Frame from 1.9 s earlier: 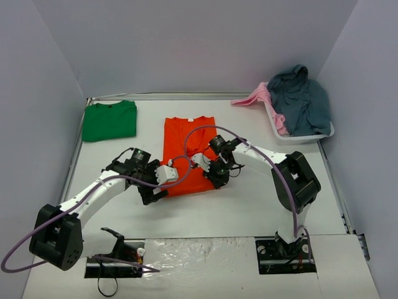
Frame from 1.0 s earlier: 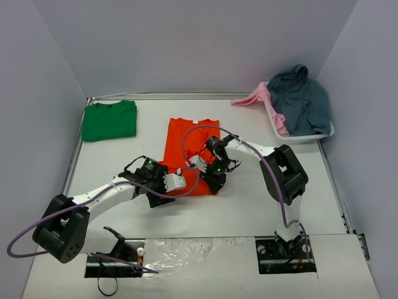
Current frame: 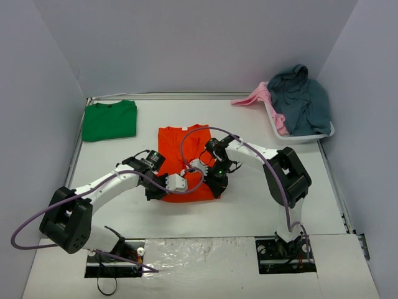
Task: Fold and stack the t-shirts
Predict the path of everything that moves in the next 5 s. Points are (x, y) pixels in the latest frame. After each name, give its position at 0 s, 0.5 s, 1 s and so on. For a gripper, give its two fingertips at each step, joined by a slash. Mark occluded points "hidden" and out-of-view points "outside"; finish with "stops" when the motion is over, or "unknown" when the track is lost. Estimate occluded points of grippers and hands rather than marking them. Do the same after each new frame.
orange t-shirt: (187, 164) (188, 172) stops
robot's left gripper: (160, 199)/(160, 199) (157, 203)/(157, 212) (160, 207)/(159, 215) (167, 210)/(166, 218) (167, 214)/(166, 220) (167, 217)/(166, 223) (167, 217)/(167, 221) (167, 216)/(167, 220) (167, 215)/(167, 215) stops
robot's right gripper: (216, 199)/(216, 199) (219, 201)/(219, 201) (219, 202)/(219, 202) (220, 205)/(220, 205) (219, 204)/(219, 204) (220, 205)/(220, 205) (220, 205)/(220, 205) (220, 204)/(220, 204) (220, 203)/(220, 203) (221, 202)/(221, 202) (222, 199)/(222, 199)

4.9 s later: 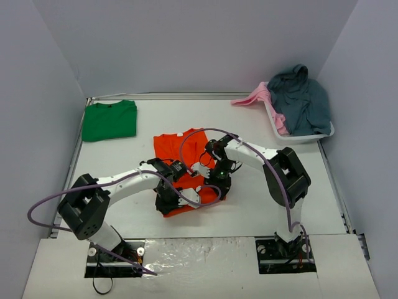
orange t-shirt: (187, 172) (185, 176) (184, 171) (183, 168) (182, 164) (180, 155) (177, 149) stops
robot's left gripper: (165, 215)/(165, 215) (161, 217)/(161, 217) (158, 200)/(158, 200) (153, 184)/(153, 184) (153, 172)/(153, 172) (152, 159)/(152, 159) (133, 143)/(146, 156) (124, 137)/(141, 149) (118, 145)/(136, 152) (123, 150)/(140, 158) (103, 152)/(121, 153)
robot's right gripper: (221, 200)/(221, 200) (222, 201)/(222, 201) (215, 186)/(215, 186) (208, 166)/(208, 166) (204, 152)/(204, 152) (200, 137)/(200, 137) (188, 136)/(191, 127) (201, 126)/(208, 114) (203, 157)/(209, 136) (230, 147)/(245, 131) (190, 170)/(196, 149)

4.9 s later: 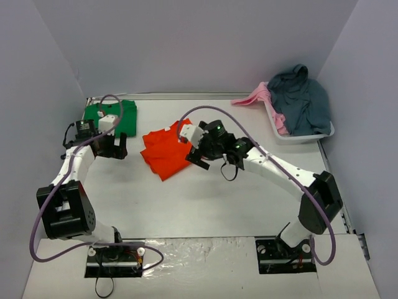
orange t-shirt: (176, 148) (176, 148) (176, 148) (179, 143) (186, 133) (191, 126) (195, 122) (199, 121) (201, 120) (201, 119) (198, 120)
robot's left gripper: (108, 151)/(127, 154) (105, 151)/(124, 151) (106, 151)/(124, 150) (108, 151)/(126, 151) (135, 150)/(149, 151) (145, 156)/(157, 150) (154, 149)/(162, 138) (164, 150)/(171, 137) (171, 146)/(176, 133) (171, 145)/(176, 133) (167, 142)/(172, 131)
robot's right gripper: (197, 160)/(205, 140) (181, 187)/(182, 166) (166, 186)/(166, 166) (170, 171)/(170, 171) (183, 151)/(183, 151) (180, 148)/(180, 148) (183, 142)/(183, 142) (193, 141)/(193, 141) (194, 144)/(194, 144) (192, 145)/(192, 145) (186, 141)/(186, 141)

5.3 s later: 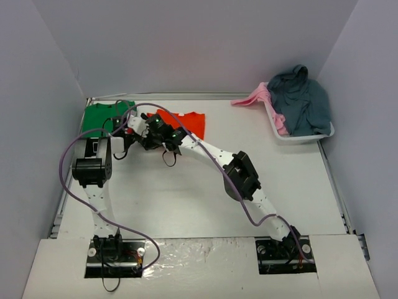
orange t-shirt: (176, 131) (167, 143) (167, 140) (170, 138) (174, 135) stops
robot's left gripper: (162, 141)/(168, 128) (161, 139)/(165, 126) (155, 136)/(161, 124) (144, 144)/(149, 131) (152, 144)/(155, 131) (164, 144)/(168, 132) (155, 151)/(162, 139) (156, 151)/(163, 139) (158, 152)/(165, 140) (164, 146)/(164, 145) (164, 147)/(164, 147)
robot's right gripper: (154, 136)/(154, 136) (144, 147)/(144, 147) (158, 164)/(158, 164) (166, 159)/(166, 159) (159, 148)/(159, 148) (161, 151)/(161, 151) (161, 144)/(161, 144) (161, 144)/(161, 144) (159, 144)/(159, 144) (157, 147)/(157, 147) (160, 162)/(164, 142)

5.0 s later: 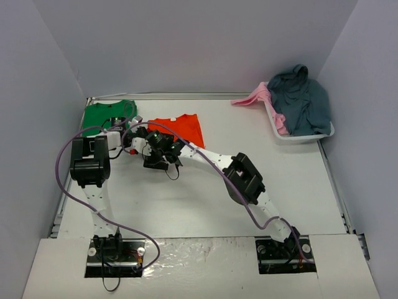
orange t-shirt: (175, 135) (172, 137) (173, 128) (154, 121) (135, 122) (139, 121) (140, 121) (135, 119) (135, 112) (135, 104) (127, 104)
robot's left gripper: (164, 147)/(164, 147) (158, 146)/(158, 145) (158, 133)/(159, 133) (142, 118)/(143, 118) (117, 122)/(118, 122) (118, 117)/(119, 117) (132, 114)/(133, 114) (114, 108)/(115, 109) (123, 106)/(124, 106) (125, 97)/(125, 96) (109, 99)/(110, 99)
robot's right gripper: (161, 162)/(164, 142) (216, 160)/(225, 140) (234, 171)/(245, 156) (239, 173)/(250, 159) (240, 174)/(252, 161) (240, 175)/(252, 162) stops

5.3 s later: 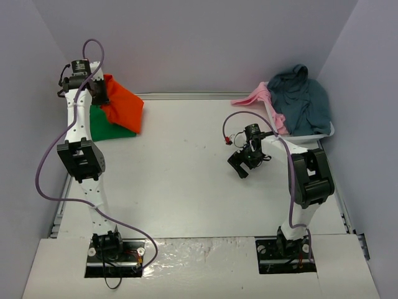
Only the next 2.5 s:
orange t-shirt: (123, 106) (121, 110) (120, 114) (122, 115) (121, 117) (114, 121)
robot's left gripper: (109, 104)/(109, 103) (102, 114)/(103, 114) (102, 114)/(103, 114) (123, 110)/(124, 111) (100, 118)/(100, 118) (72, 127)/(92, 130)

